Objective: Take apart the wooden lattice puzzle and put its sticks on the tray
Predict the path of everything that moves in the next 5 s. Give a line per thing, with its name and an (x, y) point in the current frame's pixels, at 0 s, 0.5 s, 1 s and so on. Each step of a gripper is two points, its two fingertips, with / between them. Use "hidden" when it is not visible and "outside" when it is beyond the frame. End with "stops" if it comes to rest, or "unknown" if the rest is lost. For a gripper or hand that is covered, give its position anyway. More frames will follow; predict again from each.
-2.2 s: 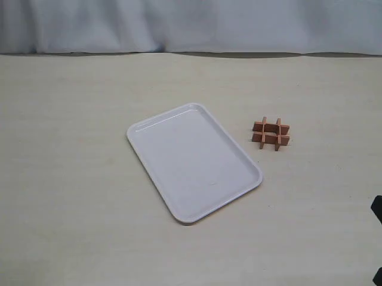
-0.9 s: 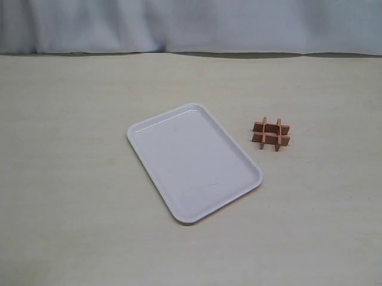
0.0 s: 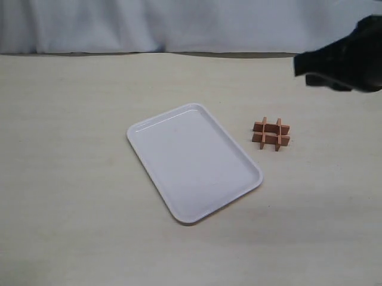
notched wooden stick: (278, 134) (278, 134) hidden hidden (278, 134) hidden (286, 106) (253, 95) (193, 114) (191, 132) (197, 136)
robot's right gripper: (305, 79)/(308, 78) (263, 138)/(266, 138) (254, 140)/(277, 136) (274, 140)/(297, 138) (272, 144)/(291, 145) (276, 147)/(280, 147) (286, 121)/(290, 122) (258, 90)/(262, 90) (191, 120)/(194, 117) (192, 148)/(206, 136) (187, 125)/(212, 109)

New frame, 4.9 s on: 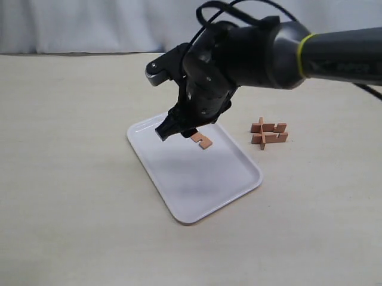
notched wooden stick: (262, 133) (262, 133) (262, 133) hidden hidden hidden (260, 132) (264, 96) (197, 117) (164, 152) (166, 167)
notched wooden stick: (269, 138) (269, 138) (269, 138) hidden hidden hidden hidden (272, 147) stops
robot's right gripper: (184, 130)/(207, 114) (234, 129)/(259, 119) (257, 140)/(281, 139) (251, 144)/(274, 141) (259, 141)/(274, 140) (259, 140)/(273, 139) (259, 143)/(267, 142) (269, 112)/(273, 111) (191, 128)/(194, 126) (165, 172)/(168, 170) (153, 169)/(181, 155)

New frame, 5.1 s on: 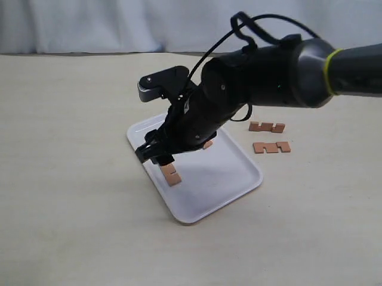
notched wooden stick: (272, 147) (272, 147) (272, 147) (272, 147) (272, 147) (271, 147) hidden hidden hidden hidden (172, 144)
robot's right gripper: (152, 161)/(183, 145) (222, 136)/(261, 125) (260, 136)/(299, 131) (254, 147)/(291, 142) (250, 150)/(292, 144) (250, 150)/(288, 145) (253, 148)/(288, 144) (209, 120)/(245, 110) (139, 137)/(174, 122) (154, 144)/(187, 128) (162, 142)/(196, 121)

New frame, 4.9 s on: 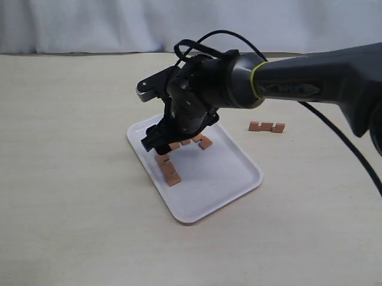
notched wooden stick: (267, 127) (267, 127) (267, 127) (267, 127) (264, 127) (261, 102) hidden hidden (202, 161) stops
robot's right gripper: (162, 146)/(196, 126) (186, 109)/(224, 93) (247, 110)/(285, 105) (246, 125)/(283, 122) (245, 127)/(278, 126) (238, 105)/(273, 100) (182, 152)/(213, 133) (177, 160)/(211, 141) (197, 129)/(202, 127) (257, 139)/(259, 139) outside

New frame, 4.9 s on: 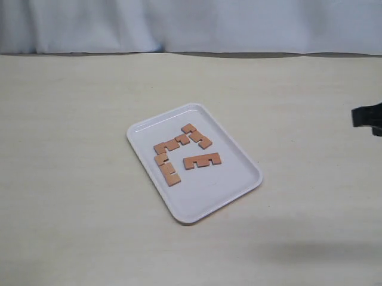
robot's right gripper: (378, 125)/(381, 125) outside outside outside outside outside outside outside stops

